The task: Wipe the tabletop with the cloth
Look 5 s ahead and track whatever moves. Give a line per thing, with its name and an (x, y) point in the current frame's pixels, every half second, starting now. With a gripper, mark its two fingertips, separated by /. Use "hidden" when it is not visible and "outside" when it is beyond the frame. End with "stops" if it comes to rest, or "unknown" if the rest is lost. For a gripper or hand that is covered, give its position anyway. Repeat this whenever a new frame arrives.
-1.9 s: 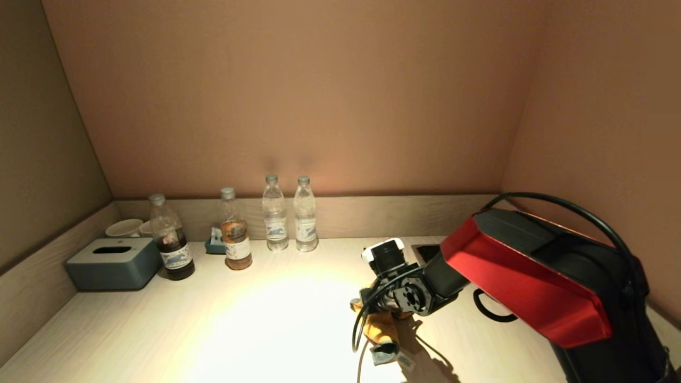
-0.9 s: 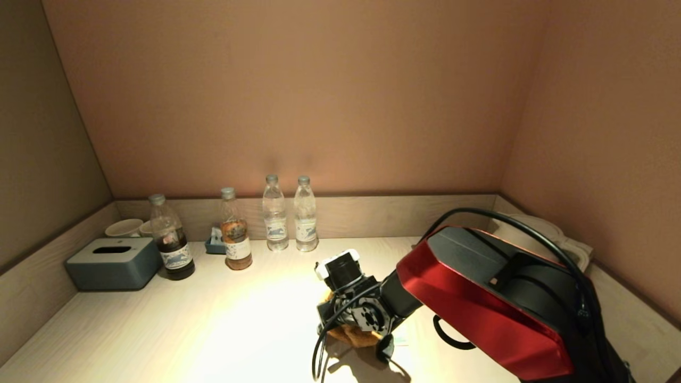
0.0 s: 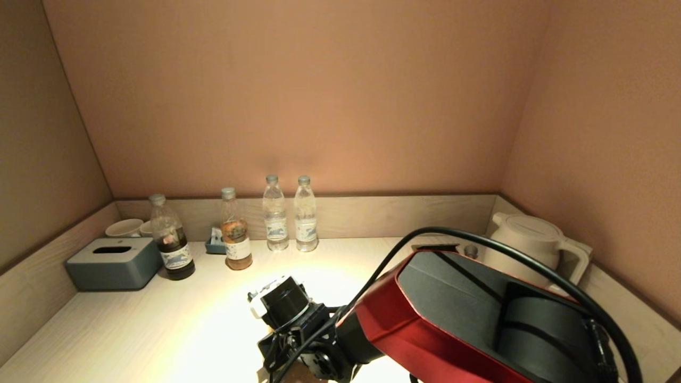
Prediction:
orange cloth: (298, 356) (270, 364) hidden (289, 364) (354, 347) (394, 345) (433, 342) (469, 337) (490, 321) (517, 305) (550, 295)
robot's right gripper: (275, 328)/(276, 328) (238, 365)/(239, 364) (244, 375)/(245, 374) (307, 346)/(309, 345) (367, 333)/(368, 333) (416, 311)/(417, 311) (454, 317)/(455, 316) (476, 323)/(477, 323) (490, 296)/(492, 295) (519, 260)/(521, 260) (559, 252)/(561, 252)

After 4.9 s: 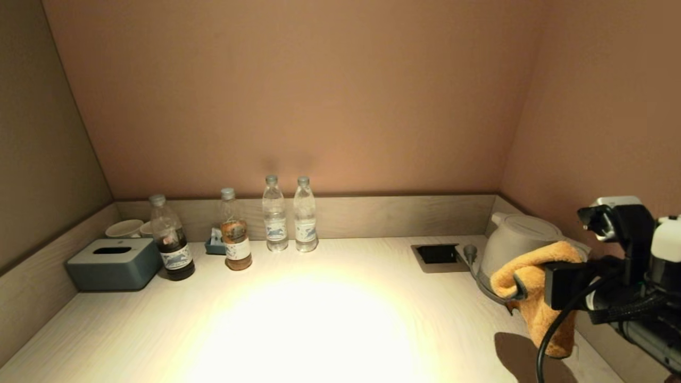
orange cloth: (539, 294) (578, 298) (579, 298) (558, 308) (552, 317) (548, 325) (544, 334) (540, 332) (537, 330) stops
robot's right gripper: (544, 252)/(546, 252) (590, 256)/(592, 257) (584, 257)/(586, 258) (562, 271)/(563, 271) (551, 285)/(552, 285) (549, 294)/(550, 294) (547, 314)/(549, 314) (540, 330)/(541, 331) (533, 316)/(535, 316) (524, 315)/(547, 319) (514, 308)/(558, 315)

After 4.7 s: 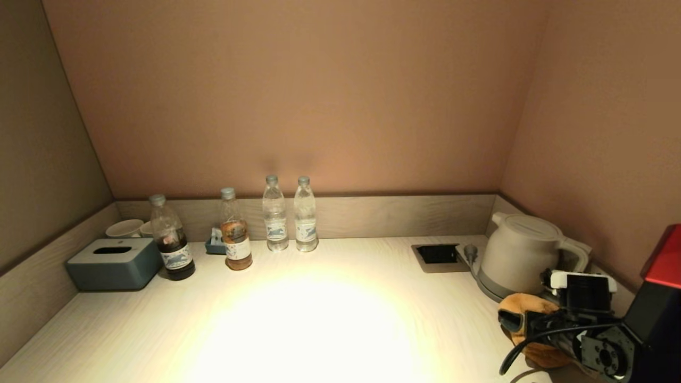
robot's right gripper: (521, 314)/(553, 319) (511, 306)/(559, 313) (509, 291)/(567, 298) (500, 267)/(564, 269) (531, 228)/(567, 229) (593, 202)/(593, 202) (639, 212)/(640, 212) outside outside stops

